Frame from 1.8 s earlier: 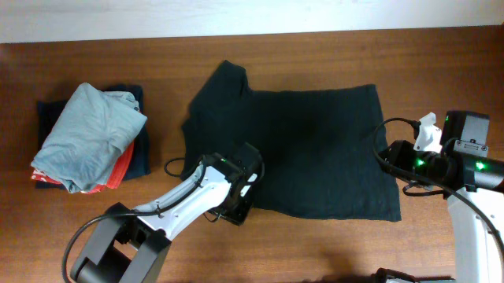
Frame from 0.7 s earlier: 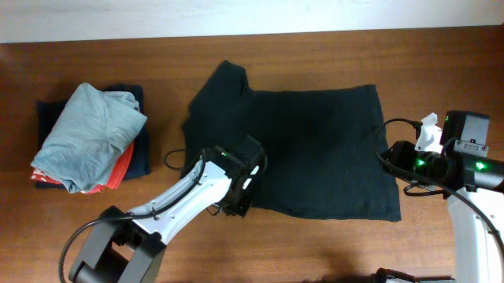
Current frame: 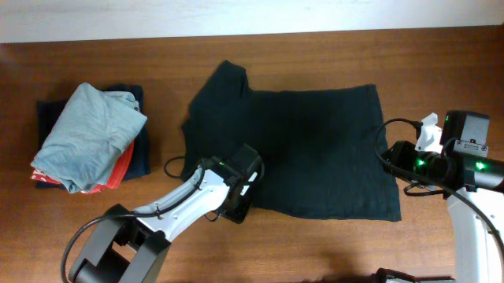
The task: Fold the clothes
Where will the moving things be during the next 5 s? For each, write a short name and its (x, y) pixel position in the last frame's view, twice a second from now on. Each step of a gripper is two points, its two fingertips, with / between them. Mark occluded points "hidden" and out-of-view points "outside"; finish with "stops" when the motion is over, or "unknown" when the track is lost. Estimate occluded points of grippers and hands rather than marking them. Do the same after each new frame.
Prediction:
robot's left gripper: (225, 209)/(239, 215) (231, 212)/(231, 212) (225, 184)/(225, 184) (231, 189)/(237, 191) (233, 206)/(244, 214) (233, 203)/(241, 209) (235, 205)/(235, 205) (238, 189)/(238, 189) (237, 185)/(237, 185) stops
robot's right gripper: (381, 157)/(396, 164) (381, 157)/(396, 164) (381, 157)/(396, 164) (381, 158)/(396, 165) (381, 158)/(396, 165) (381, 158)/(396, 165) (381, 158)/(396, 165) (383, 166)/(398, 174) (372, 190)/(386, 200) (363, 210)/(374, 220) (363, 206)/(375, 217)

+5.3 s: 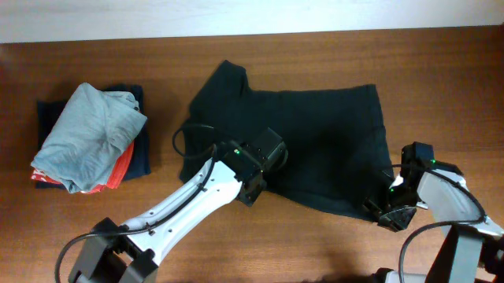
dark green T-shirt: (287, 145) (287, 145) (290, 148) (288, 144) (285, 139) stops
robot's left gripper: (236, 185)/(236, 185) (236, 185)/(236, 185) (235, 186)/(235, 186) (228, 187)/(228, 187) (224, 182)/(224, 182) (220, 170)/(220, 170) (228, 160)/(230, 162) (224, 161)/(225, 162) (230, 175)/(244, 185) (233, 189)/(233, 189) (204, 174)/(204, 174)
robot's right gripper: (362, 210)/(378, 224) (365, 210)/(378, 222) (374, 225)/(375, 225) (391, 198)/(391, 198) (386, 190)/(387, 190) (379, 171)/(381, 172) (376, 166)/(378, 167) (378, 156)/(379, 157) stops

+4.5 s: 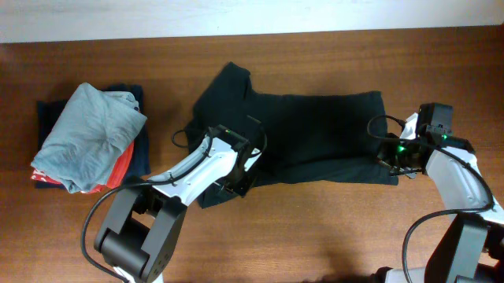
robot's left gripper: (233, 189)/(233, 189) (204, 174)/(204, 174) (209, 156)/(209, 156) (193, 144)/(217, 153) (188, 155)/(214, 164) (210, 160)/(210, 160) (211, 160)/(211, 160) (191, 150)/(221, 158) (200, 147)/(216, 148) (215, 139)/(217, 139) (197, 129)/(222, 135)
robot's right gripper: (378, 156)/(379, 157) (377, 157)/(379, 158) (378, 156)/(379, 157) (372, 150)/(387, 159) (373, 170)/(379, 174) (364, 170)/(365, 171) (363, 150)/(363, 150) (372, 152)/(376, 153) (368, 171)/(375, 175) (367, 169)/(376, 174) (366, 168)/(379, 176)

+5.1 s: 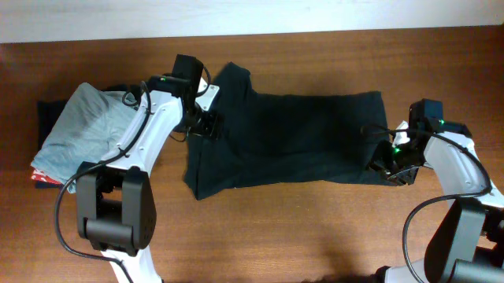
robot's left gripper: (196, 129)/(221, 135) (201, 137)/(222, 141) (212, 142)/(212, 142) (212, 132)/(212, 132) (203, 122)/(220, 125) (197, 152)/(212, 153) (185, 162)/(201, 161) (194, 175)/(207, 173) (201, 177)/(201, 177) stops
robot's right gripper: (366, 168)/(380, 176) (367, 168)/(381, 176) (367, 168)/(381, 176) (367, 168)/(381, 176) (367, 168)/(381, 176) (370, 169)/(384, 178) (373, 174)/(390, 184) (375, 172)/(391, 183) (377, 170)/(393, 180) (385, 168)/(397, 175) (388, 176)/(395, 180)

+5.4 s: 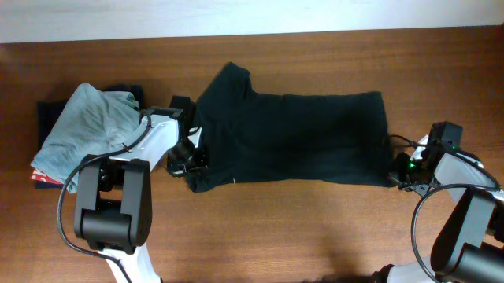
dark green T-shirt: (283, 136) (283, 142) (279, 146) (278, 146) (278, 146) (278, 146) (278, 146) (278, 146) (278, 145) (280, 147) (282, 149)
robot's left gripper: (201, 177)/(201, 177) (193, 179)/(193, 179) (181, 183)/(195, 180) (169, 156)/(190, 152) (199, 85)/(220, 88) (216, 71)/(234, 78) (222, 74)/(238, 82) (233, 79)/(234, 80) (219, 64)/(219, 64) (218, 100)/(218, 100) (218, 119)/(218, 119)
robot's right gripper: (394, 180)/(394, 180) (401, 184)/(401, 184) (399, 184)/(404, 188) (403, 137)/(413, 145) (361, 121)/(375, 126) (366, 133)/(379, 139) (367, 134)/(381, 139) stops

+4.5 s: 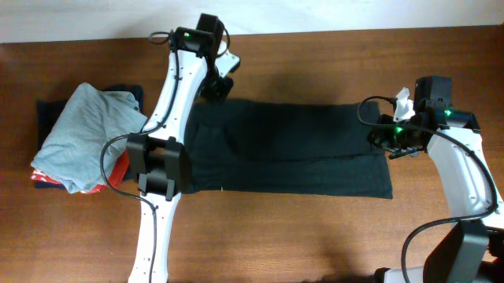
robot's left gripper: (218, 100)/(218, 100) (218, 119)/(218, 119) (219, 118)/(220, 119) (213, 131)/(217, 132) (201, 122)/(206, 124) (195, 118)/(217, 124) (204, 119)/(223, 127) (211, 121)/(227, 128) (221, 132)/(224, 133) (219, 127)/(221, 128) (219, 141)/(221, 142)

